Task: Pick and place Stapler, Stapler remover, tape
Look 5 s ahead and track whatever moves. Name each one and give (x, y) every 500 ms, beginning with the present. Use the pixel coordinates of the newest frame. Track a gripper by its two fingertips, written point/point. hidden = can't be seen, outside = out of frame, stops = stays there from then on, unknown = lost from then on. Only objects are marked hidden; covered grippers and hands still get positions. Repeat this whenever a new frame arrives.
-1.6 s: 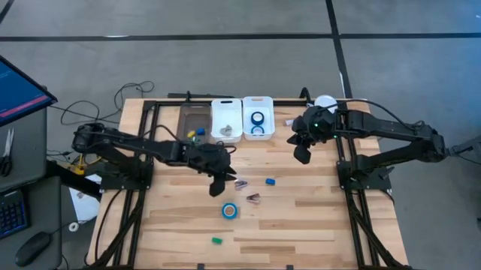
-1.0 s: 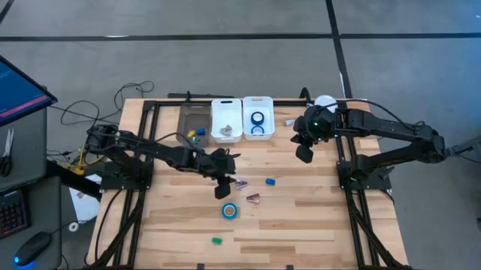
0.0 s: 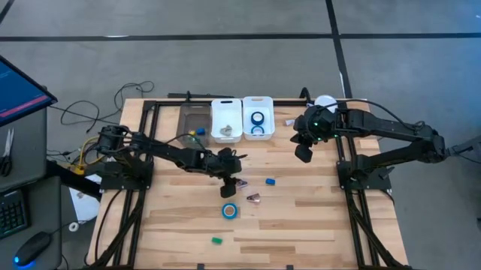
robot's left gripper: (241, 172)/(241, 181) (246, 173)/(247, 181) (245, 179)/(246, 187) (242, 180)/(243, 188) (241, 181)/(242, 190) (241, 183)/(242, 187) (243, 174)/(243, 177) (244, 161)/(246, 170) (235, 158)/(237, 167) (238, 156)/(241, 164) (239, 156)/(242, 163)
robot's right gripper: (290, 140)/(290, 140) (290, 140)/(290, 140) (292, 140)/(292, 140) (292, 140)/(292, 140) (292, 140)/(292, 140) (292, 140)/(292, 140) (294, 140)/(294, 139) (299, 131)/(299, 131) stops

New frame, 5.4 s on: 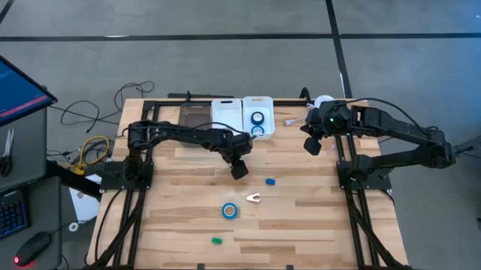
robot's left gripper: (238, 161)/(241, 168) (238, 162)/(240, 167) (239, 164)/(240, 165) (242, 162)/(242, 163) (244, 133)/(244, 134) (231, 102)/(231, 102) (233, 107)/(233, 107) (232, 112)/(232, 112) (231, 113)/(232, 114) (232, 110)/(236, 113) (243, 124)/(244, 124)

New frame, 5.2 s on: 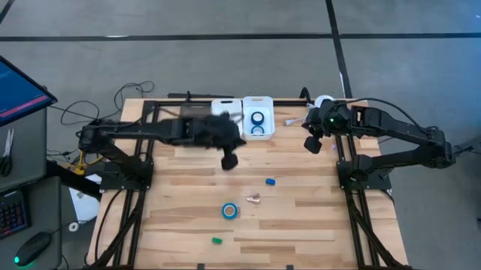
blue tape roll: (229, 211) (229, 211) (229, 211) (229, 211) (229, 211) (229, 211) (230, 211) (230, 211) (230, 210) (236, 198) (242, 150)
robot's left gripper: (246, 142)/(246, 143) (251, 170)/(251, 176) (254, 186)/(256, 193) (241, 202)/(243, 209) (231, 198)/(232, 205) (228, 202)/(229, 209) (225, 204)/(227, 210) (228, 205)/(229, 212) (229, 206)/(230, 207) (235, 195)/(236, 196) (241, 145)/(242, 146)
robot's right gripper: (302, 126)/(302, 126) (302, 126)/(302, 126) (311, 122)/(311, 122) stops

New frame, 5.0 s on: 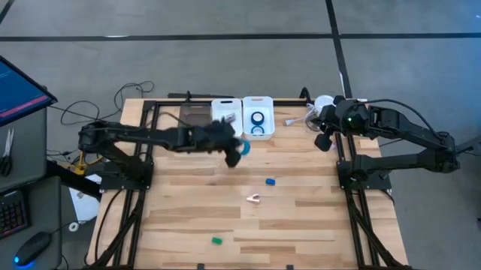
blue tape roll: (242, 147) (244, 117) (255, 113) (255, 119) (253, 122) (254, 120) stops
robot's left gripper: (241, 142)/(242, 142) (241, 110)/(242, 110) (254, 108)/(255, 108) (253, 115)/(254, 116) (252, 119)/(253, 120) (253, 115)/(256, 118) (262, 115)/(265, 119) (265, 142)/(266, 149) (250, 175)/(251, 181) (246, 191)/(247, 197) (253, 193)/(255, 199)

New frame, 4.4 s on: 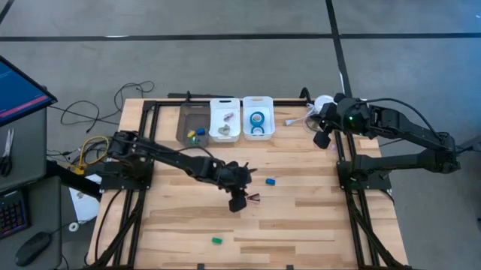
pink staple remover: (254, 198) (254, 198) (254, 198) (254, 198) (254, 198) (254, 198) (256, 197) (258, 182) (251, 163) (238, 142) (225, 120)
robot's left gripper: (246, 189)/(247, 195) (253, 193)/(255, 199) (254, 189)/(256, 194) (252, 187)/(254, 193) (253, 189)/(255, 195) (256, 192)/(257, 197) (257, 194)/(257, 194) (260, 189)/(260, 189) (244, 144)/(244, 144) (218, 118)/(218, 118) (224, 114)/(224, 114)

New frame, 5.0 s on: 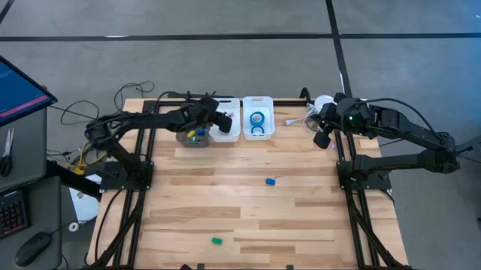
robot's left gripper: (224, 114)/(224, 114) (224, 121)/(224, 121) (223, 119)/(226, 121) (233, 105)/(236, 107) (249, 139)/(251, 143) (266, 146)/(267, 150) (264, 162)/(265, 165) (258, 171)/(258, 173) (257, 167)/(257, 169) (246, 160)/(246, 160) (223, 156)/(223, 156)
robot's right gripper: (310, 117)/(310, 117) (310, 117)/(310, 117) (310, 117)/(310, 117) (313, 118)/(313, 118) (314, 118)/(314, 118) (314, 117)/(314, 117) (314, 118)/(314, 118) (310, 129)/(310, 129) (304, 158)/(304, 158) (296, 167)/(296, 167) (278, 172)/(278, 172)

